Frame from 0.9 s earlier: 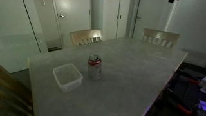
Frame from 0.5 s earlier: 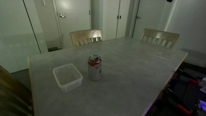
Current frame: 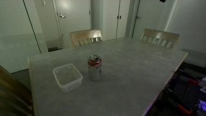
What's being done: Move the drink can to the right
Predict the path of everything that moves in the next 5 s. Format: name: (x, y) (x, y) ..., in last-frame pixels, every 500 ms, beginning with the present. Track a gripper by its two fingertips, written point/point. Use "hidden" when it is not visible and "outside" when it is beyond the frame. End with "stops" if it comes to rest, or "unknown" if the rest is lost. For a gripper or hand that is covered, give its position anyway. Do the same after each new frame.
silver and red drink can: (95, 68) (95, 68) (95, 68) (95, 68) (95, 68) (95, 68) (95, 68) (95, 68) (95, 68) (97, 67) (104, 59)
gripper: outside/(162, 0) outside/(150, 4) (132, 8)/(134, 14) (116, 22)/(119, 30) (103, 37)/(107, 46) (96, 48)/(102, 58) (95, 52)/(101, 63) (93, 55)/(101, 65) (93, 57)/(100, 67) (94, 59)/(99, 66) (101, 52)/(106, 58)

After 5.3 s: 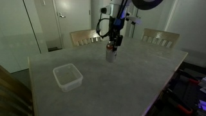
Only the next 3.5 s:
silver and red drink can: (111, 52) (132, 43) (147, 39) (155, 41) (160, 45) (163, 46) stops
gripper: (110, 44)/(114, 50) (132, 36)/(135, 40) (150, 33)/(151, 37) (159, 35)/(159, 38) (163, 40)/(162, 43) (166, 41)/(164, 44) (169, 42)/(167, 46) (170, 31)/(167, 35)

